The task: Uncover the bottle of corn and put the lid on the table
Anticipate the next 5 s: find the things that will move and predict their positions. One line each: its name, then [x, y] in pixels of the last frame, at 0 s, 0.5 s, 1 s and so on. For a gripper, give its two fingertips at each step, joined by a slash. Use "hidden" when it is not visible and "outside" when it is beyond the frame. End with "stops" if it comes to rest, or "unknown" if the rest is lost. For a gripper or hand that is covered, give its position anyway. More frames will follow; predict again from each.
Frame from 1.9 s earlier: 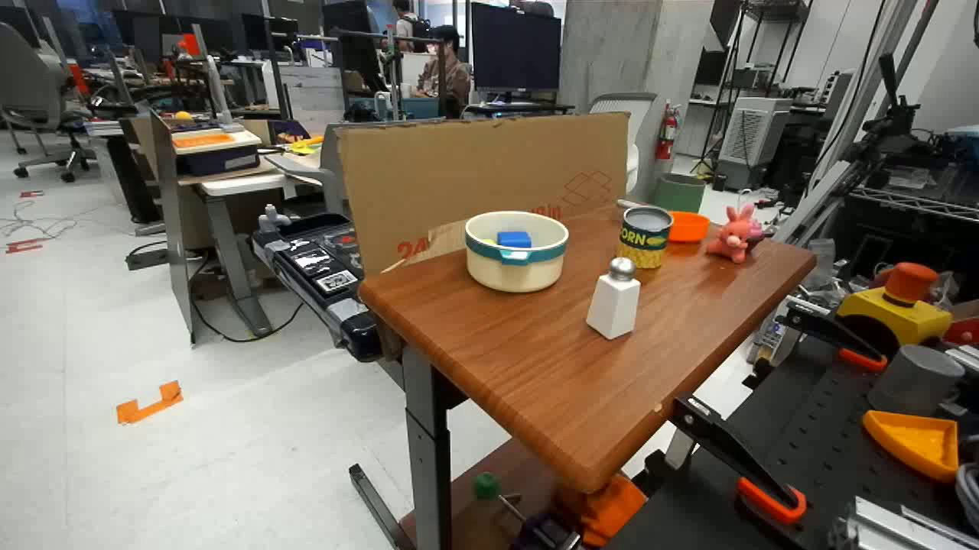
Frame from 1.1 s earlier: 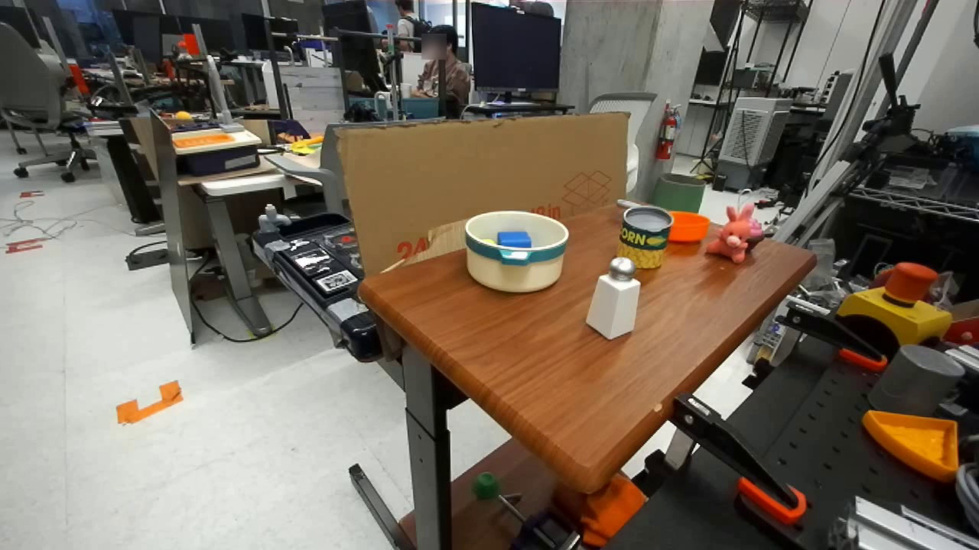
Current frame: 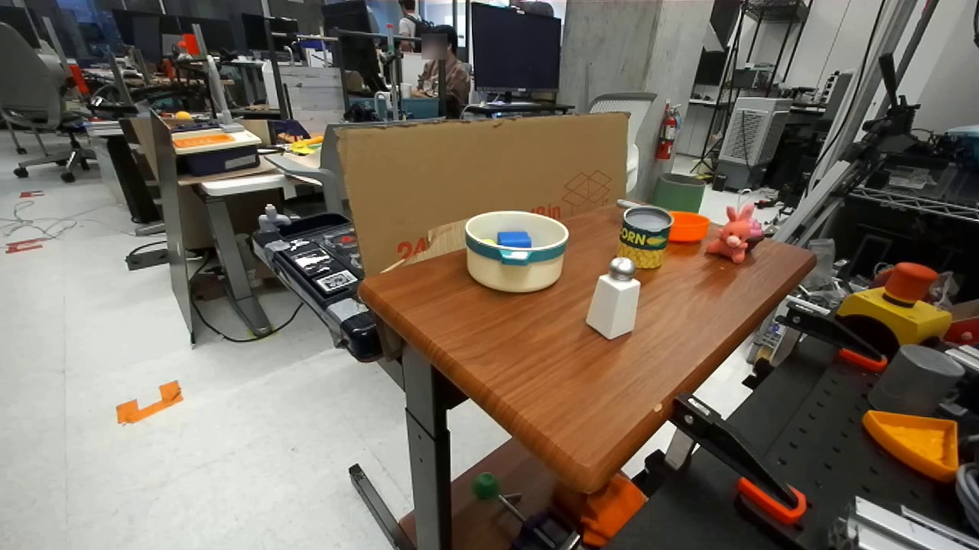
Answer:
gripper: outside outside outside outside outside [944, 19]/outside [946, 22]/outside [964, 6]/outside [963, 12]/outside [930, 12]/outside [845, 30]/[803, 15]

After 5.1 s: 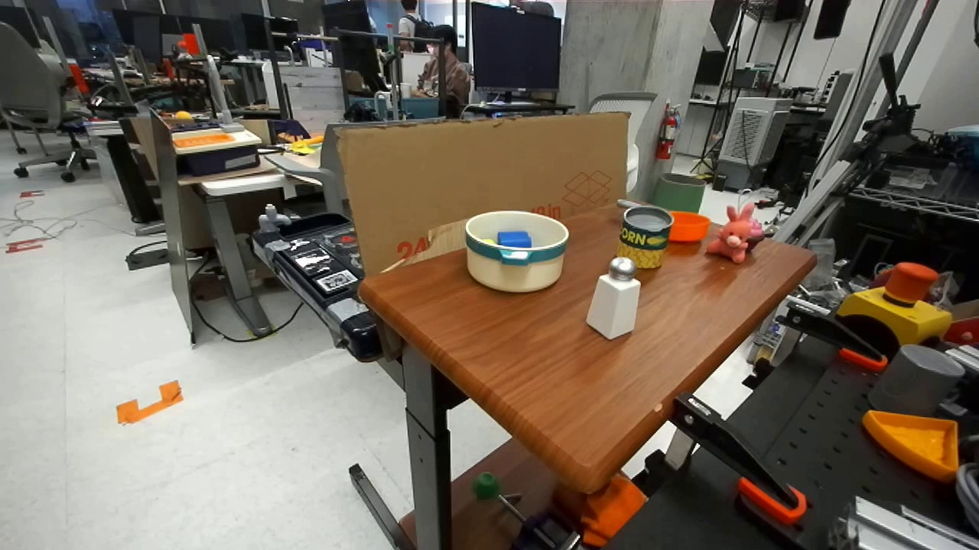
gripper: [828, 37]/[791, 23] [811, 45]/[778, 30] [763, 32]/[719, 15] [721, 67]/[674, 55] [731, 109]/[686, 106] [756, 128]/[713, 134] [732, 125]/[690, 131] [733, 126]/[691, 133] [717, 128]/[676, 135] [710, 160]/[671, 171] [694, 172]/[666, 186]

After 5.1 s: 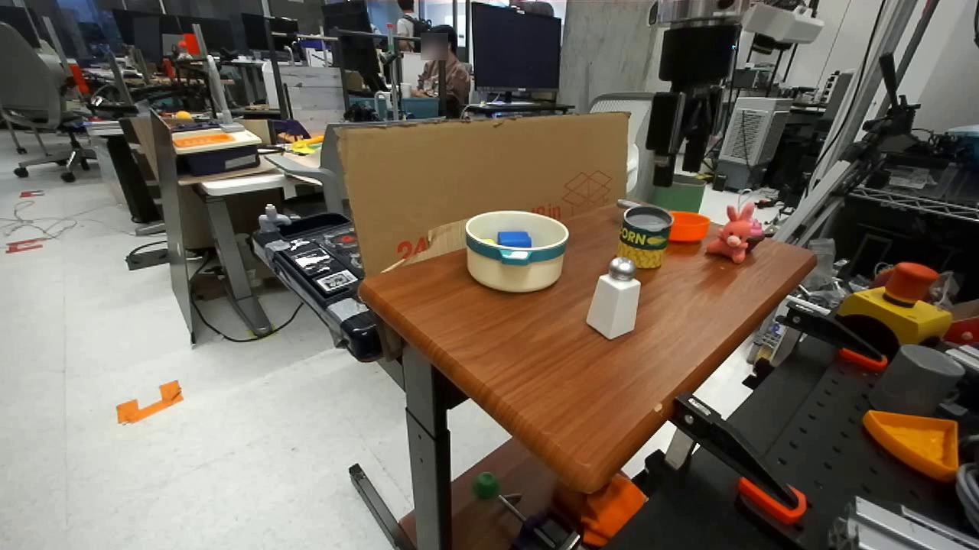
grey round lid: [647, 218] [647, 218] [647, 218] [647, 218] [647, 218] [647, 218] [644, 221] [637, 222] [635, 211] [636, 195] [645, 187]
gripper: [690, 172]/[664, 186] [680, 179]/[660, 190] [672, 181]/[648, 192] [662, 183]/[633, 194] [668, 193]/[638, 203] [672, 198]/[642, 208] [665, 211]/[647, 217] [654, 215]/[653, 216] [649, 206]/[648, 207] [643, 174]/[642, 174] [664, 173]/[663, 173]

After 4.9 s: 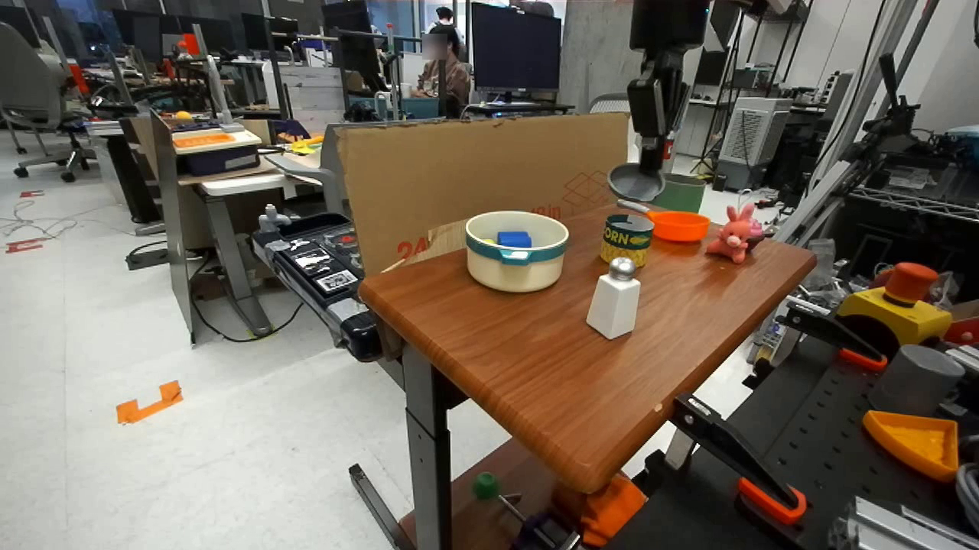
grey round lid: [636, 183] [668, 199] [700, 215] [730, 230] [728, 243] [718, 271] [713, 283] stops
gripper: [651, 170]/[650, 170] [702, 184]/[701, 185] [733, 204]/[733, 205] [740, 210]/[739, 211] [740, 223]/[739, 224] [744, 225]/[734, 236] [751, 212]/[729, 234] stops

